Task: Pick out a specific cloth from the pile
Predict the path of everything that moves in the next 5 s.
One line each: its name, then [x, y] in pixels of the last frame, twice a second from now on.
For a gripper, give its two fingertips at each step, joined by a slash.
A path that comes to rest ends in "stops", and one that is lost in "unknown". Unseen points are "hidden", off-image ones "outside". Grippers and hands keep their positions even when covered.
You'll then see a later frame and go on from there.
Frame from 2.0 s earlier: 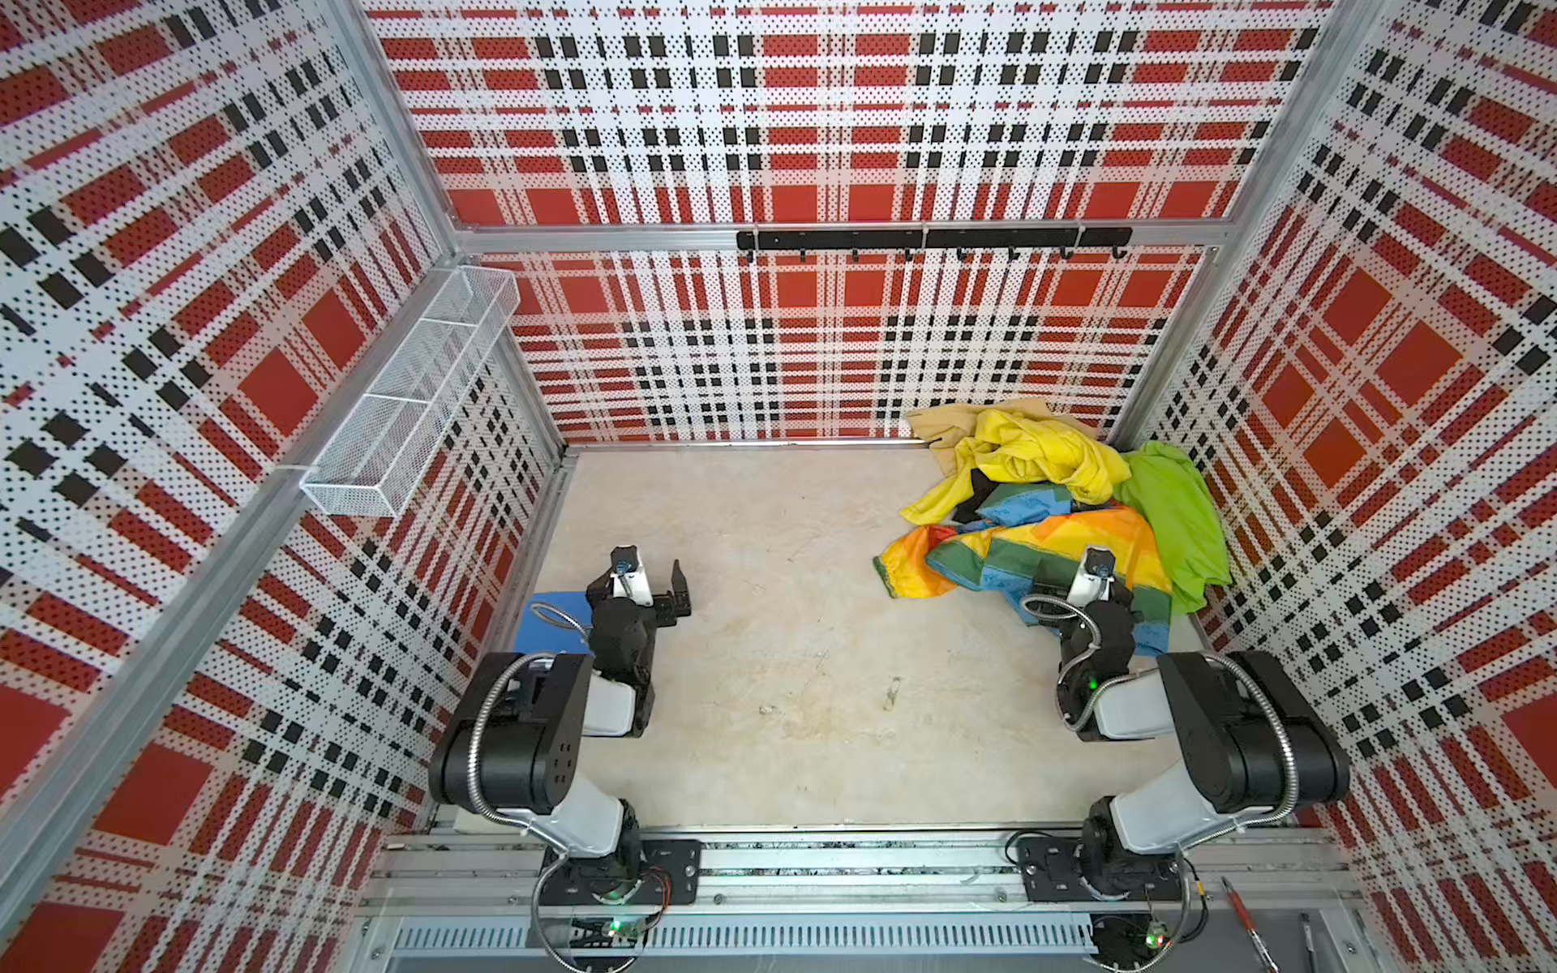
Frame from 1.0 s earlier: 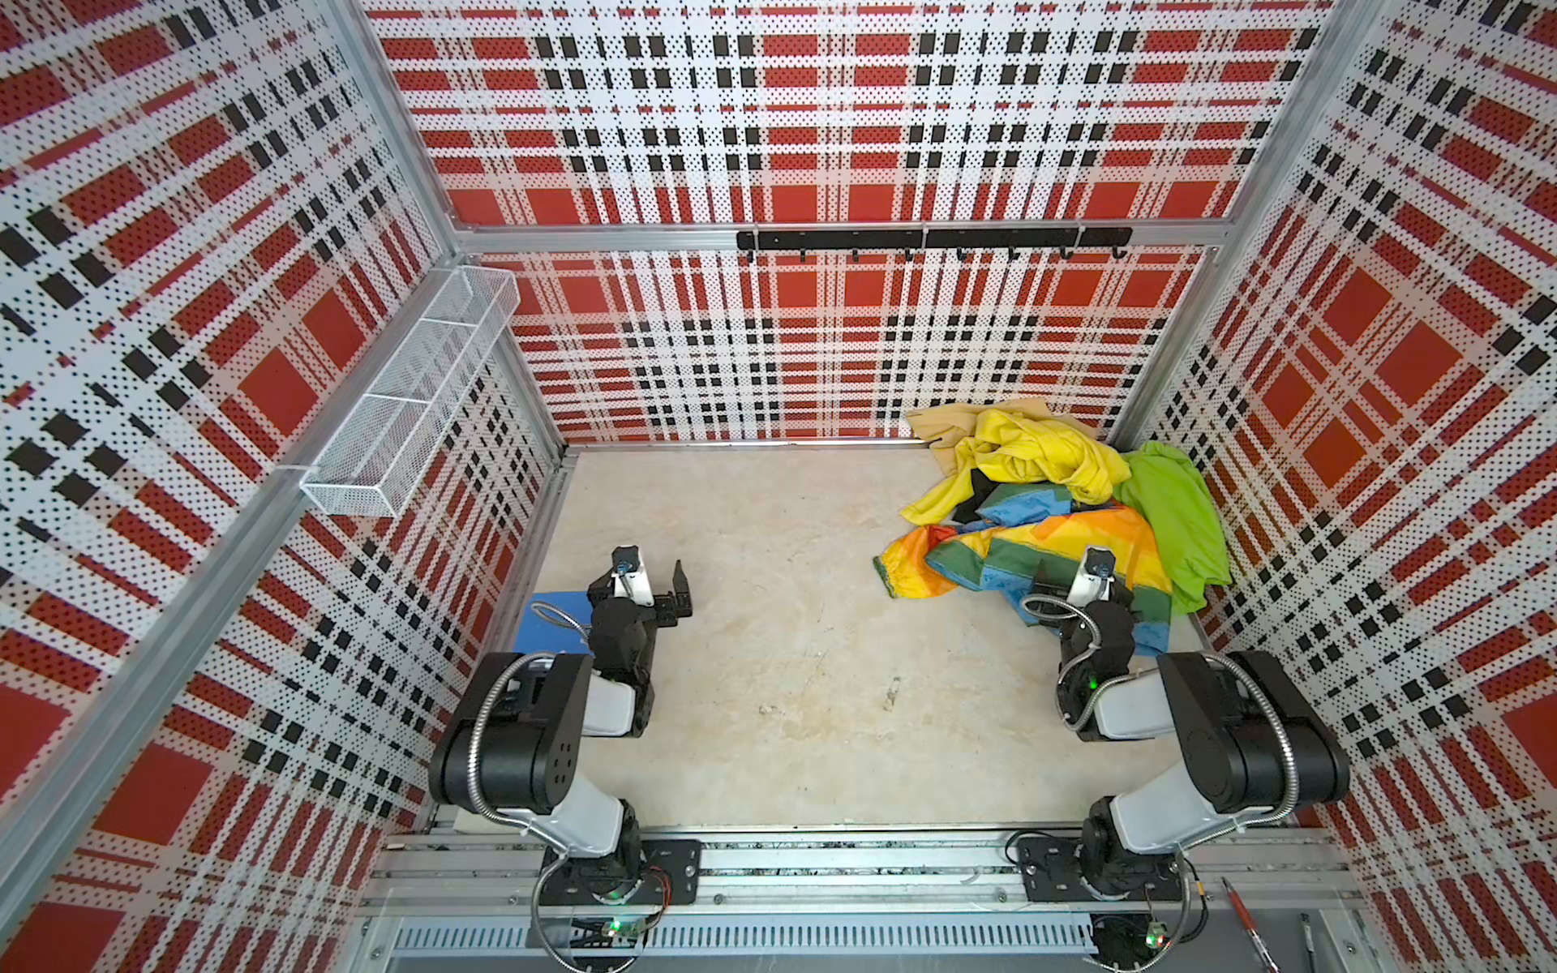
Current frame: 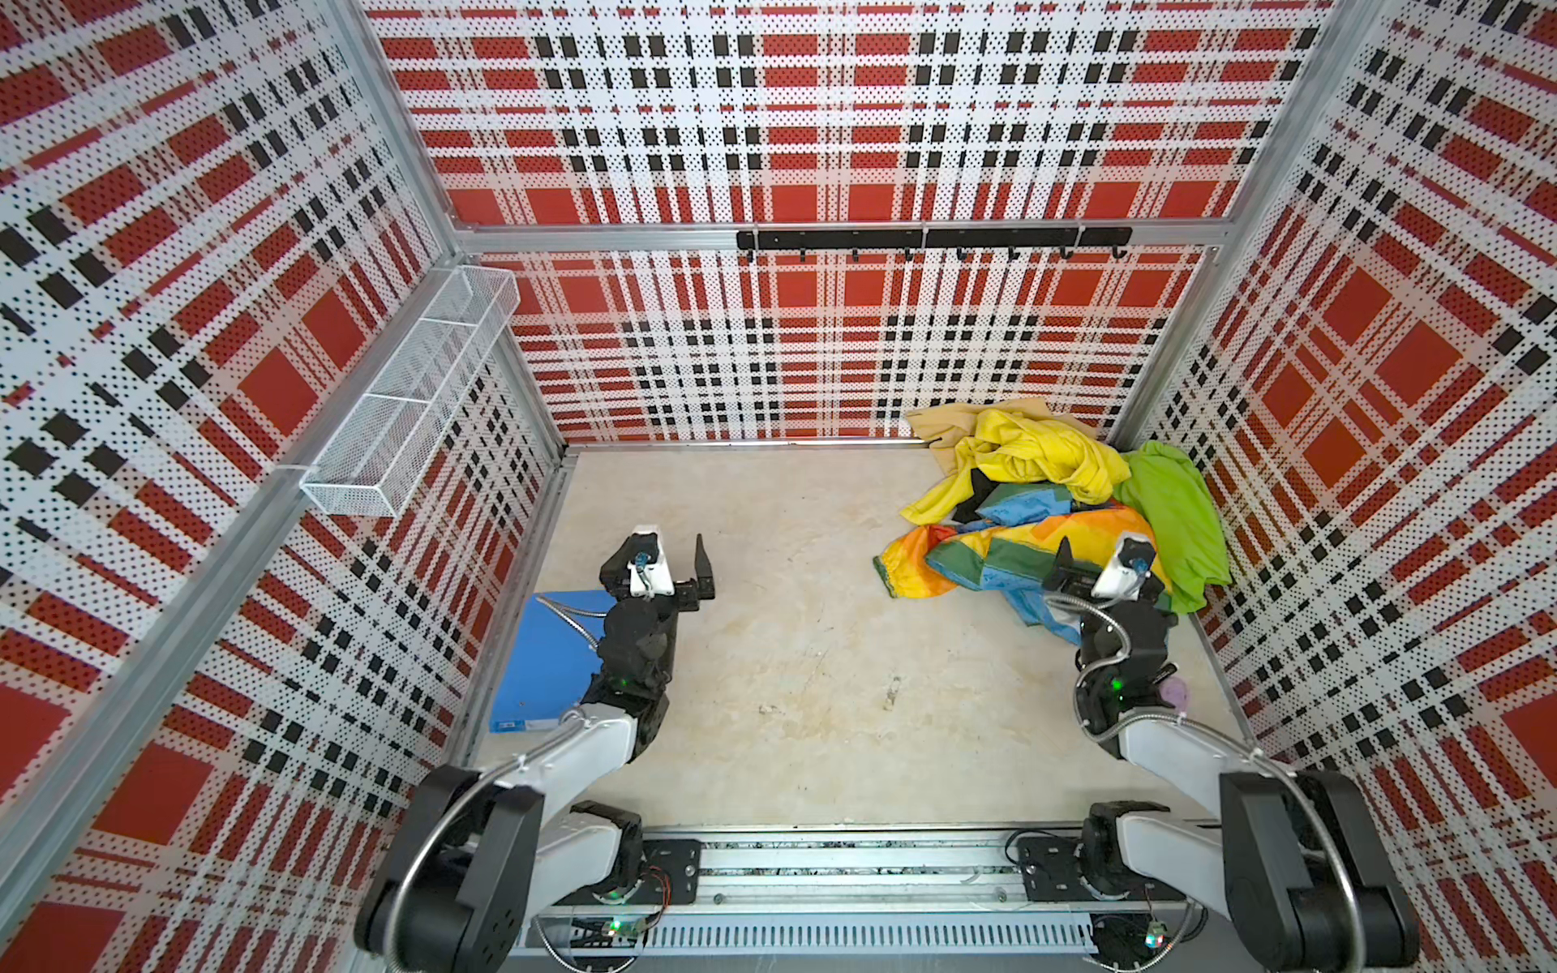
rainbow striped cloth: [1039, 559] [1039, 559] [1039, 559] [1039, 559] [1039, 559] [1042, 558] [1056, 559] [1086, 551] stops
left gripper: [630, 535]/[698, 533] [687, 557]/[745, 551] [689, 589]/[736, 575] [684, 591]/[728, 577] [688, 593]/[732, 579] [691, 594]/[735, 580] [702, 596]/[746, 584] [707, 598]/[751, 586] [713, 600]/[757, 587] [700, 592]/[741, 580] [701, 598]/[742, 589]
right gripper: [1066, 538]/[1131, 542] [1043, 538]/[1099, 534] [1032, 529]/[1074, 524] [984, 507]/[1014, 505] [958, 529]/[982, 533] [972, 521]/[984, 526] [1014, 494]/[1024, 499] [1102, 480]/[1111, 484] [1086, 493]/[1096, 498] [1072, 487]/[1088, 491] [1026, 476]/[1064, 473]

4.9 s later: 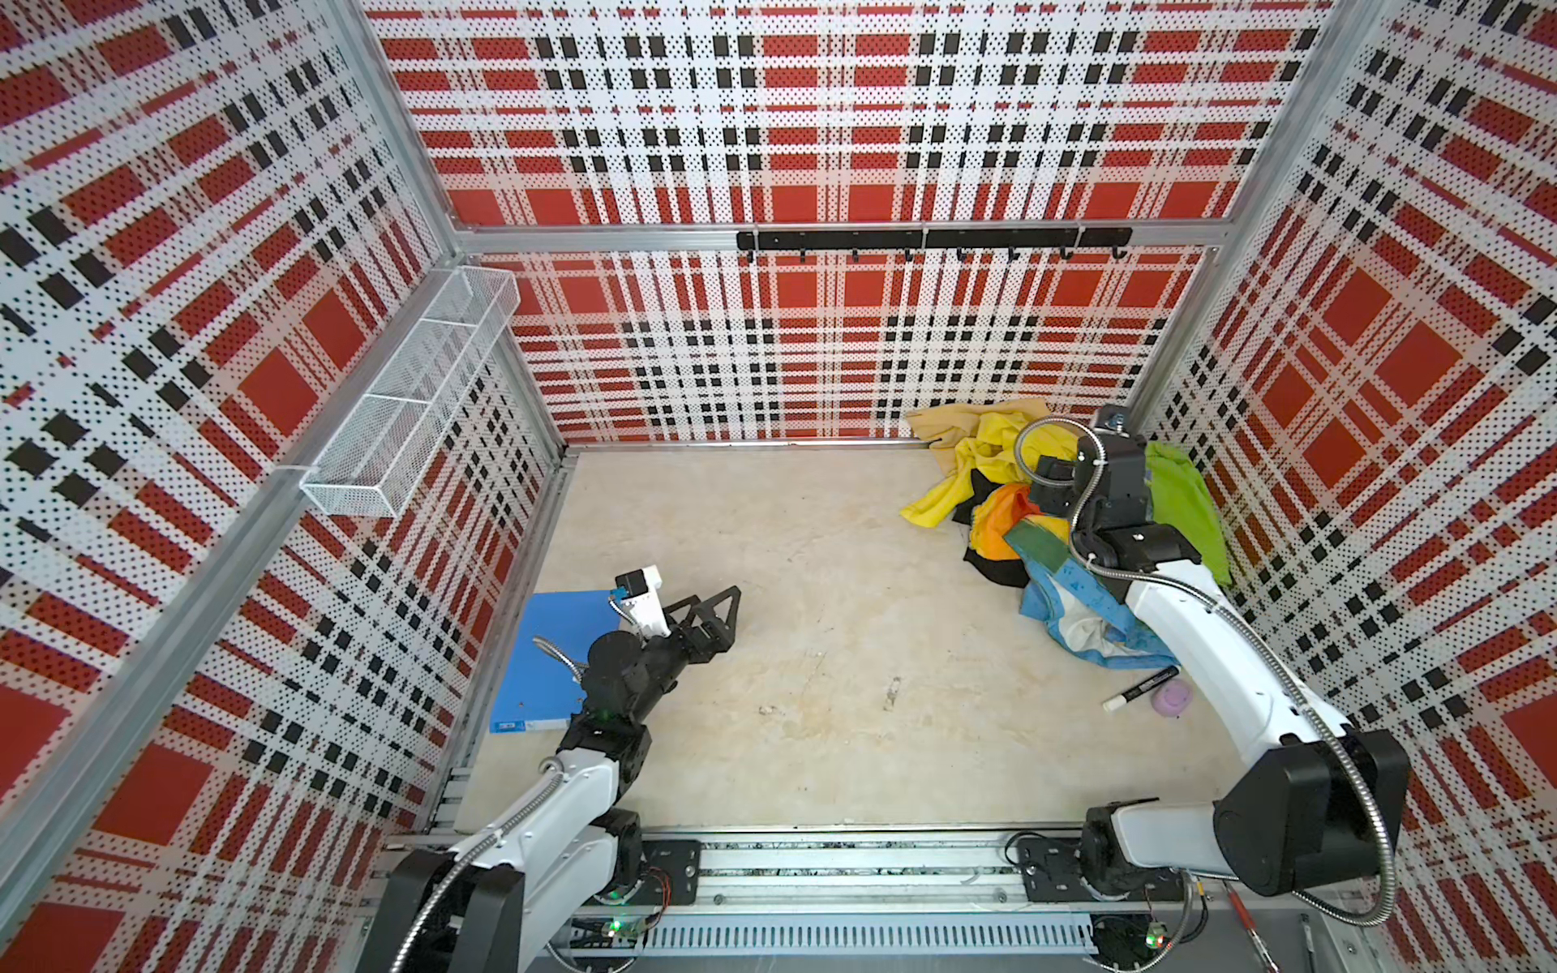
left gripper: [696, 596]/[737, 586] [734, 611]/[775, 609] [759, 618]/[800, 615] stops
right gripper: [1034, 474]/[1073, 469] [975, 491]/[1007, 496] [968, 525]/[997, 530] [963, 550]/[992, 560] [961, 555]/[988, 567] [964, 554]/[988, 566] [966, 548]/[990, 558] [968, 530]/[993, 537] [971, 555]/[998, 562] [983, 562]/[1005, 569] [989, 557]/[1003, 564]

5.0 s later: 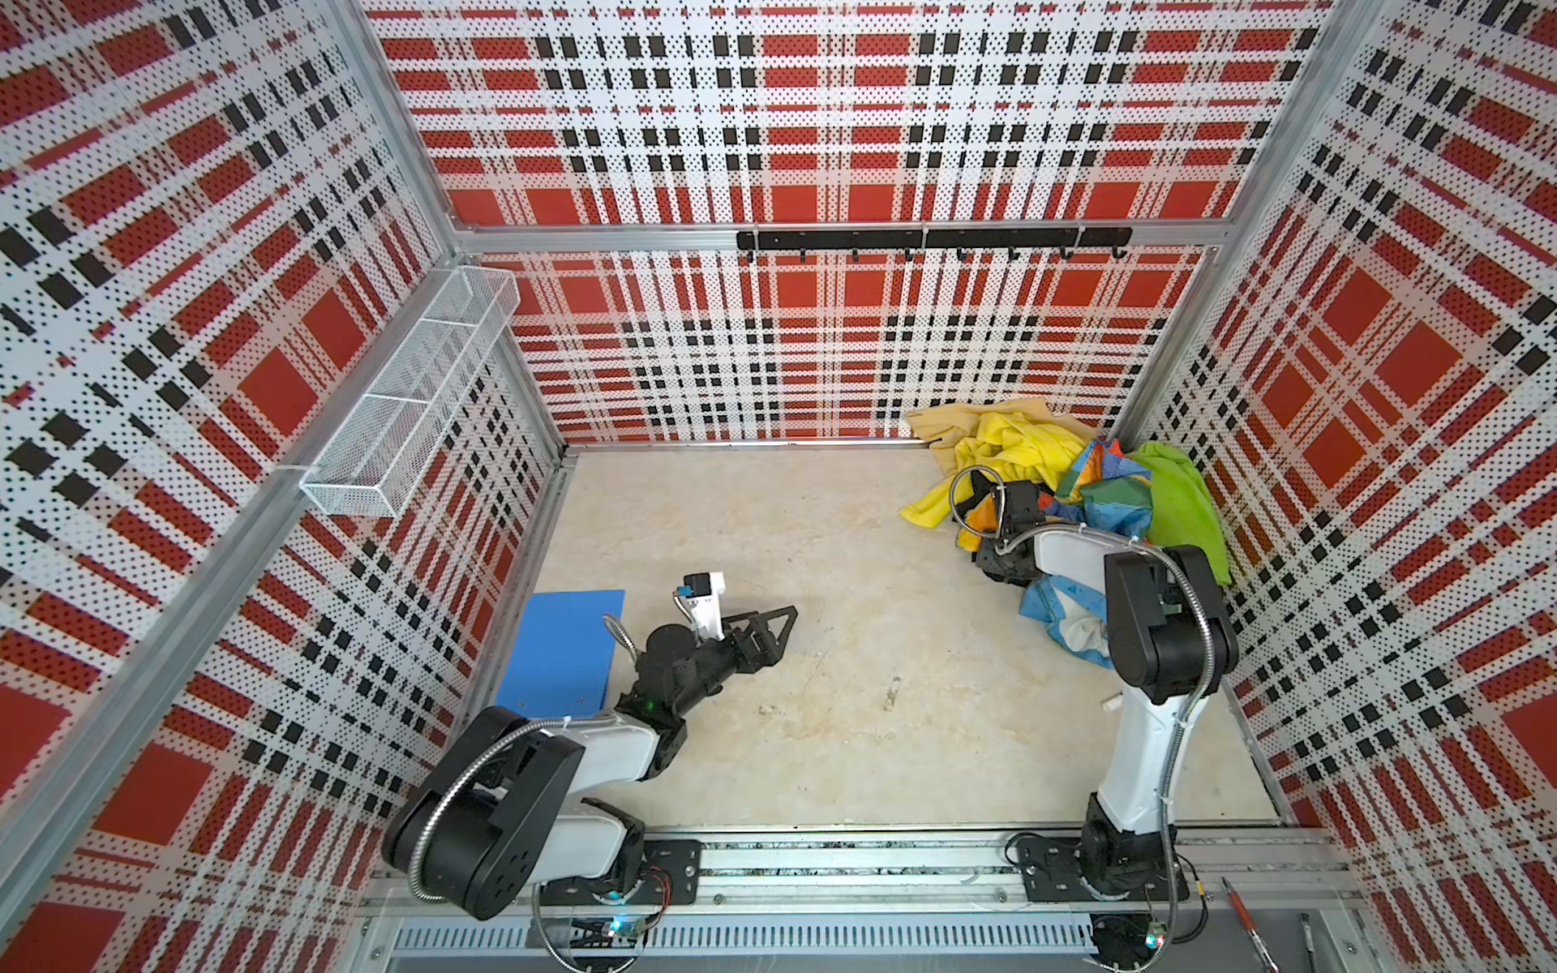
black cloth: [1007, 535] [1010, 533] [1010, 528] [1013, 523] [1022, 514] [1022, 517] [1026, 526] [1068, 491] [1124, 452] [1107, 416] [946, 449]
rainbow striped cloth: [1087, 555] [1087, 555] [1093, 560] [1102, 579] [1110, 591] [1114, 589] [1116, 595] [1117, 608] [1133, 631] [1131, 622] [1124, 609]
left gripper: [757, 611]/[795, 606] [757, 608]/[795, 603] [760, 606]/[799, 603] [762, 606]/[800, 603] [762, 605]/[800, 603] [762, 604]/[800, 601] [763, 601]/[802, 599] [774, 585]/[813, 587] [774, 579]/[813, 584] [738, 581]/[775, 580] [685, 577]/[724, 570]
right gripper: [988, 557]/[1002, 564] [1002, 550]/[1012, 555] [1016, 529]/[1026, 534] [1029, 494]/[1039, 499] [1050, 446]/[1060, 452] [1083, 415]/[1093, 422] [1086, 418]/[1096, 426] [1126, 362]/[1138, 370] [1193, 298]/[1205, 305] [1150, 295]/[1162, 302] [984, 330]/[994, 338]

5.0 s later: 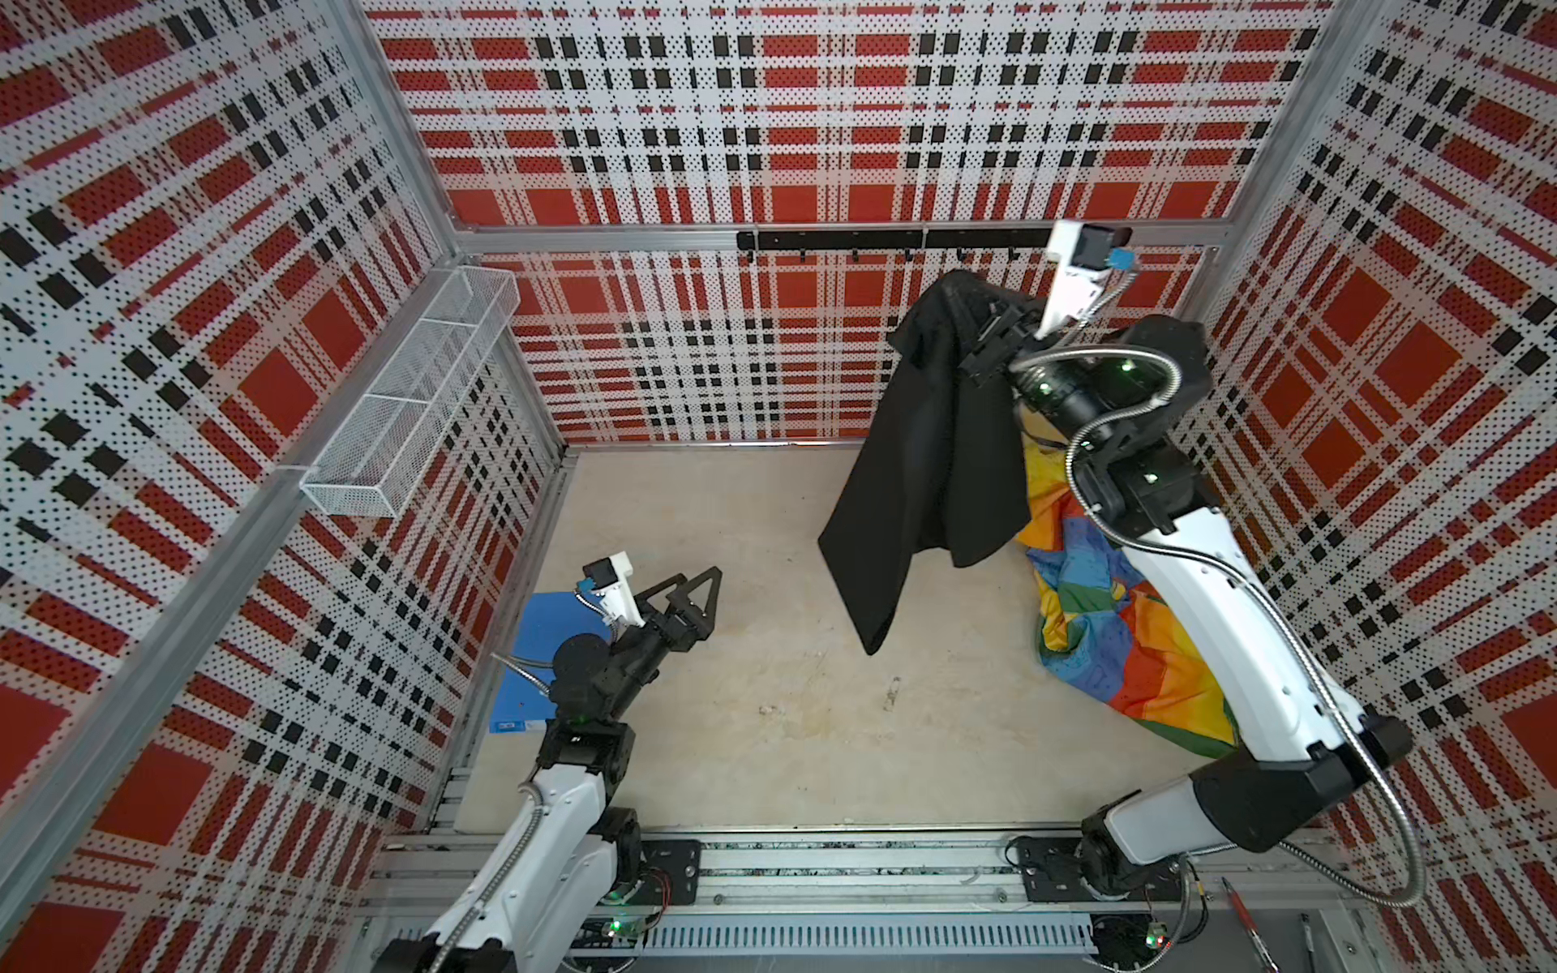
black cloth: [932, 452] [764, 496] [749, 538] [749, 544] [749, 548] [749, 550] [731, 544] stops
left gripper: [681, 577]/[720, 569] [657, 586]/[698, 577] [667, 596]/[705, 584] [688, 561]/[722, 552] [728, 531]/[759, 526] [764, 522]/[791, 521] [700, 495]/[727, 493] [674, 550]/[693, 572] [693, 533]/[713, 557] [679, 542]/[713, 538] [667, 562]/[698, 552]
right gripper: [971, 333]/[980, 341] [805, 394]/[815, 401] [783, 504]/[798, 513] [823, 507]/[862, 507] [862, 519]/[916, 511] [897, 534]/[952, 523] [909, 537]/[963, 525] [912, 535]/[966, 525] [927, 535]/[983, 528] [954, 538]/[1012, 533] [997, 574]/[1056, 569]

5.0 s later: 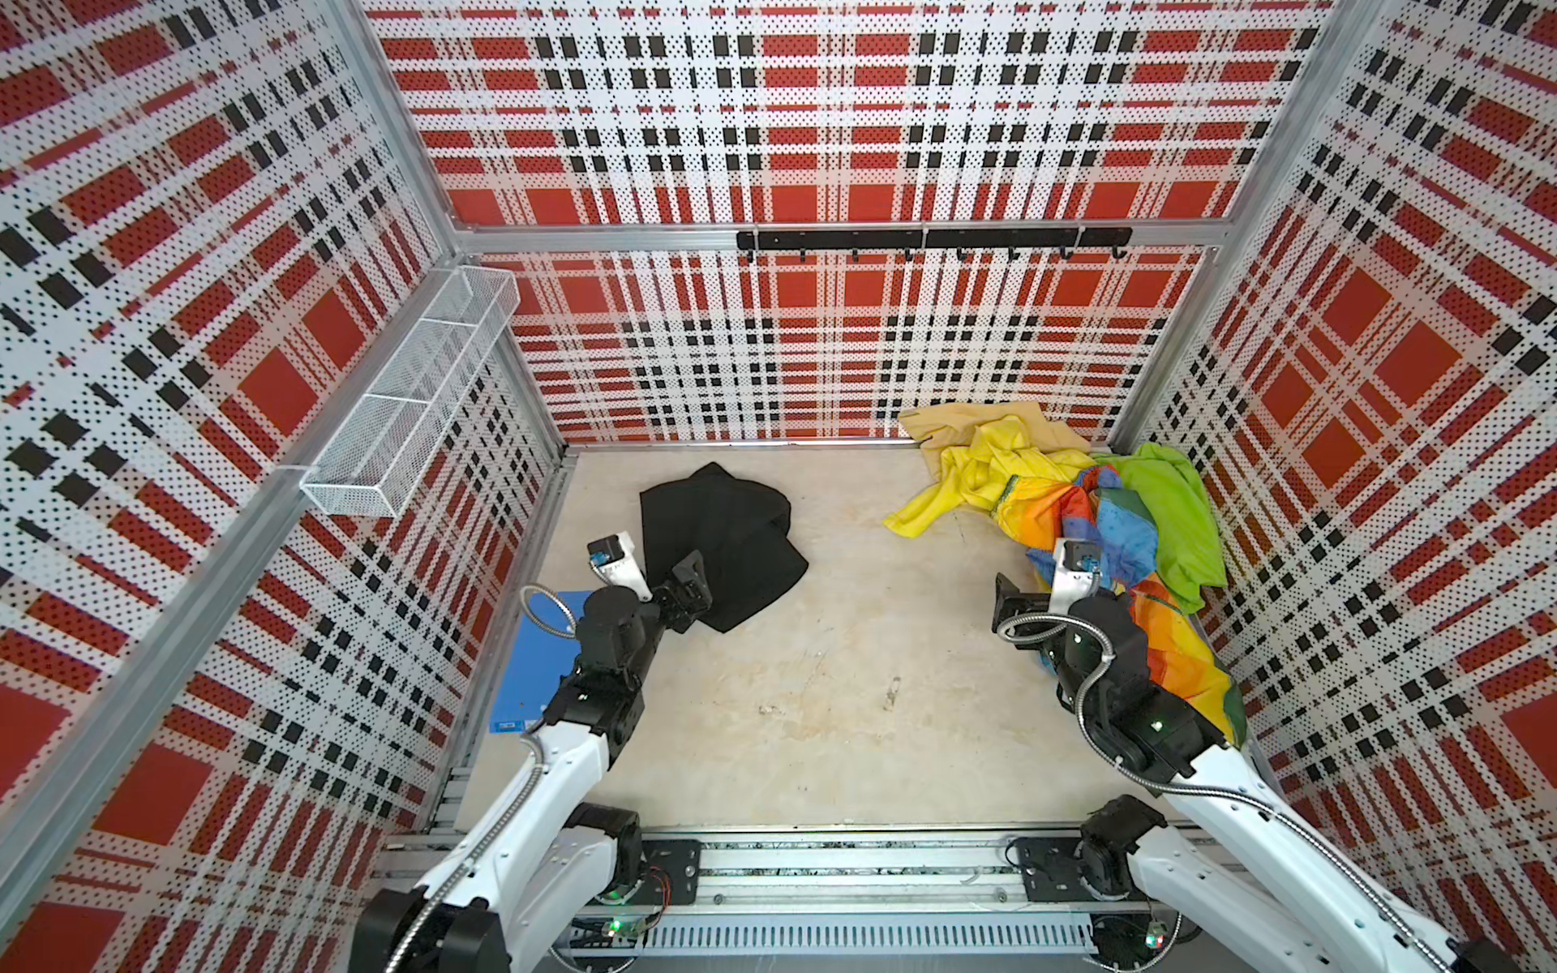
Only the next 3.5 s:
rainbow striped cloth: [1124, 606] [1124, 606] [1124, 606] [1124, 604] [1116, 592] [1110, 584] stops
left gripper: [667, 562]/[698, 552] [646, 566]/[695, 559] [619, 571]/[683, 566] stops
right gripper: [997, 574]/[1056, 569] [1014, 573]/[1073, 571] [1038, 576]/[1096, 575] [1065, 593]/[1119, 586] [1057, 583]/[1115, 577] [1044, 573]/[1105, 572] stops

